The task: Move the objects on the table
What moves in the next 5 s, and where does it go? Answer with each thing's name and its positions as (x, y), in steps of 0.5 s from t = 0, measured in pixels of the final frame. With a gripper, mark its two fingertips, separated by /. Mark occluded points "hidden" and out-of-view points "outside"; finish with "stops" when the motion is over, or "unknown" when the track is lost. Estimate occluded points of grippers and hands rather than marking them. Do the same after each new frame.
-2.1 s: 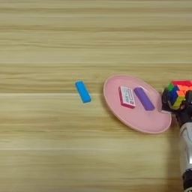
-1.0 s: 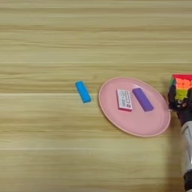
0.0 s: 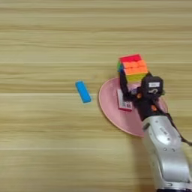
Rubik's cube: (133, 68) (88, 84) (67, 99) (61, 106) (60, 106) stops
black robot gripper: (122, 69)/(147, 68) (78, 88)/(101, 83) (59, 105)/(79, 97) (53, 110)/(74, 101) (51, 107)/(75, 95) (53, 102)/(81, 89) (74, 89)/(103, 80) (125, 79)/(159, 75) (145, 86)/(180, 82) (144, 88)/(178, 84) (159, 104)/(190, 97)

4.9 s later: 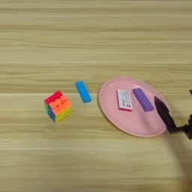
pink plate: (135, 107) (135, 107) (135, 107) (135, 103) (135, 99) (134, 95) stops
small red and white box: (124, 100) (124, 100) (124, 100) (124, 97) (124, 94) (124, 90) stops
purple block: (143, 100) (143, 100) (143, 100) (142, 95) (141, 91) (140, 86) stops
black robot gripper: (155, 96)/(190, 90) (172, 137)/(190, 124) (142, 161)/(166, 143) (132, 151)/(156, 136) (122, 141)/(145, 128) (112, 131)/(135, 121) (101, 138)/(123, 125) (88, 135)/(111, 120) (78, 124)/(101, 110) (74, 113)/(98, 102) (71, 105)/(95, 95)

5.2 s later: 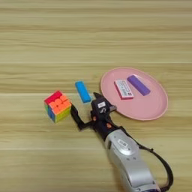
blue block: (83, 92) (83, 92) (83, 92) (81, 91) (83, 91) (102, 90) (122, 88) (138, 88) (140, 94) (141, 98) (142, 100)
black robot gripper: (70, 102)/(94, 92) (68, 99)/(92, 90) (71, 97)/(89, 90) (74, 96)/(86, 91) (80, 95)/(88, 91) (99, 93)/(108, 91) (118, 92)/(128, 90) (134, 93)/(144, 90) (137, 98)/(147, 95) (138, 101)/(148, 98) (137, 102)/(151, 99)

